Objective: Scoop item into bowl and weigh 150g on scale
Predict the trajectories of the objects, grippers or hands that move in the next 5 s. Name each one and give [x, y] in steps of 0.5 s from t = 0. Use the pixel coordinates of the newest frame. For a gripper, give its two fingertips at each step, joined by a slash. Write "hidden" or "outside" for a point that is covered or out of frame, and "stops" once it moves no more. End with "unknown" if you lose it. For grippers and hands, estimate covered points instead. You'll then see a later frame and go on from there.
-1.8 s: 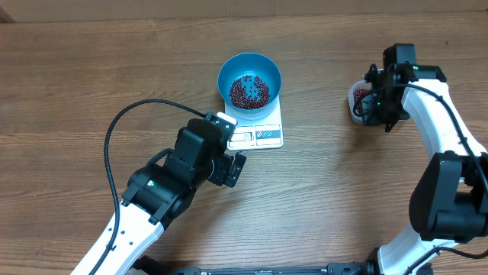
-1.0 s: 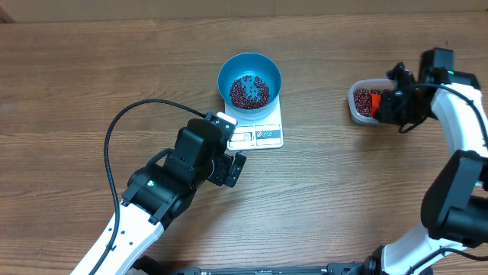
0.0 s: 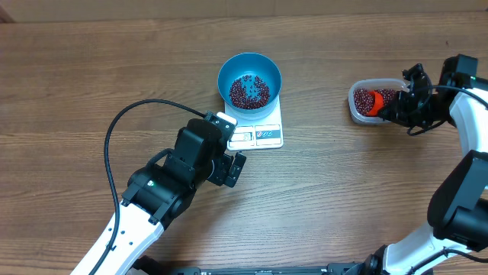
red measuring scoop: [377, 105] [387, 102] [383, 98] [380, 92] [369, 73] [319, 65] [298, 64] [276, 63] [265, 63] [263, 62] [272, 54]
robot's right gripper: [380, 114]/[380, 114] [392, 112]/[392, 112] [392, 110]/[392, 110] [389, 105]/[389, 105] [379, 90]/[379, 90] [334, 82]/[334, 82] [287, 82]/[287, 82] [283, 76]/[283, 76] [285, 75]/[285, 75] [285, 72]/[285, 72] [287, 70]/[287, 70]

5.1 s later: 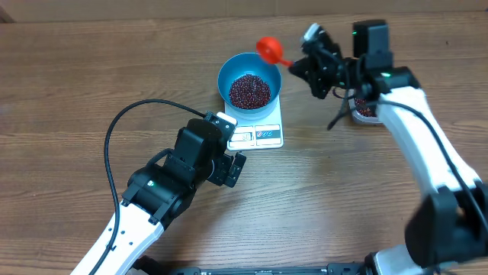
red measuring scoop: [274, 53] [364, 63] [385, 91] hidden hidden hidden hidden hidden hidden hidden [376, 105]
robot's right gripper: [296, 67]/[296, 67] [374, 84]/[374, 84] [387, 110]/[387, 110] [398, 108]/[398, 108] [394, 115]/[394, 115] [394, 116]/[394, 116] [386, 117]/[386, 117] [379, 118]/[379, 118] [369, 120]/[369, 120] [371, 117]/[371, 117] [377, 115]/[377, 115]

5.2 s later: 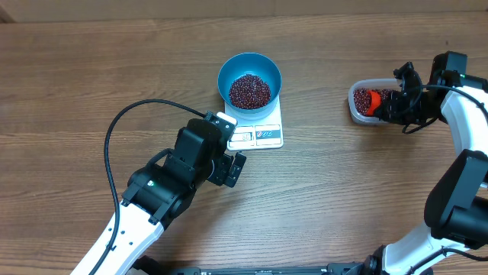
red measuring scoop: [376, 105] [375, 104] [375, 104] [377, 104] [383, 103] [382, 99] [379, 94] [376, 90] [374, 87] [358, 83] [324, 81]
robot's right gripper: [375, 113]/[375, 113] [374, 113]/[374, 113] [371, 115]/[371, 115] [382, 115]/[382, 115] [392, 113]/[392, 113] [390, 111]/[390, 111] [387, 107]/[387, 107] [385, 103]/[385, 103] [384, 102]/[384, 102] [368, 98]/[368, 98] [337, 96]/[337, 96]

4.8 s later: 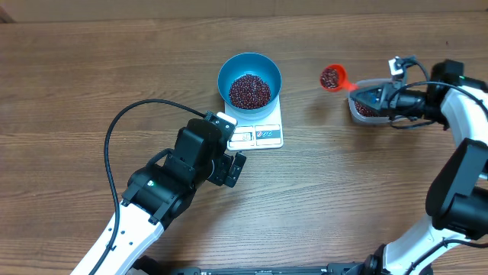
red measuring scoop: [338, 80] [303, 83] [288, 79] [272, 76] [270, 73] [268, 74] [265, 77] [264, 78] [277, 56] [359, 60] [381, 73]
robot's right gripper: [350, 95]/[350, 95] [318, 98]/[318, 98] [295, 98]/[295, 98] [287, 90]/[287, 90] [287, 87]/[287, 87] [287, 87]/[287, 87] [287, 86]/[287, 86] [287, 85]/[287, 85] [300, 69]/[300, 69] [367, 78]/[367, 78] [386, 94]/[386, 94]

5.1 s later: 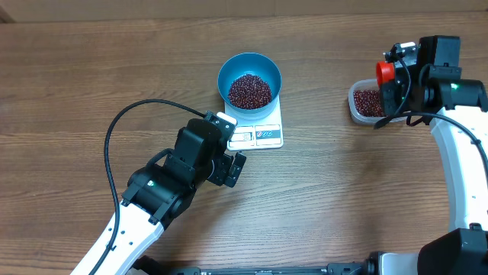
red measuring scoop: [386, 76] [386, 86] [383, 95] hidden [364, 104] [369, 104] [377, 105] [389, 103] [391, 103] [389, 104] [384, 105]
robot's right gripper: [388, 94]/[388, 94] [392, 106]/[392, 106] [385, 119]/[385, 119] [372, 118]/[372, 118] [366, 118]/[366, 118] [372, 117]/[372, 117] [384, 116]/[384, 116] [396, 115]/[396, 115] [408, 112]/[408, 112] [393, 116]/[393, 116] [384, 117]/[384, 117]

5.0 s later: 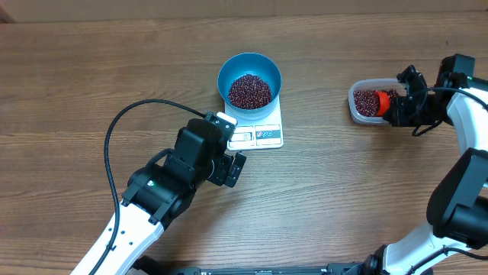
red measuring scoop: [384, 105] [374, 105] [370, 105] [370, 106] [374, 105] [378, 102] [381, 98] [376, 89] [346, 79] [294, 73] [281, 70]
robot's right gripper: [384, 117]/[384, 117] [374, 117]/[374, 117] [370, 118]/[370, 118] [369, 118]/[369, 118] [378, 116]/[378, 116] [390, 115]/[390, 115] [388, 113]/[388, 113] [390, 105]/[390, 105] [353, 97]/[353, 97] [309, 89]/[309, 89] [286, 85]/[286, 85]

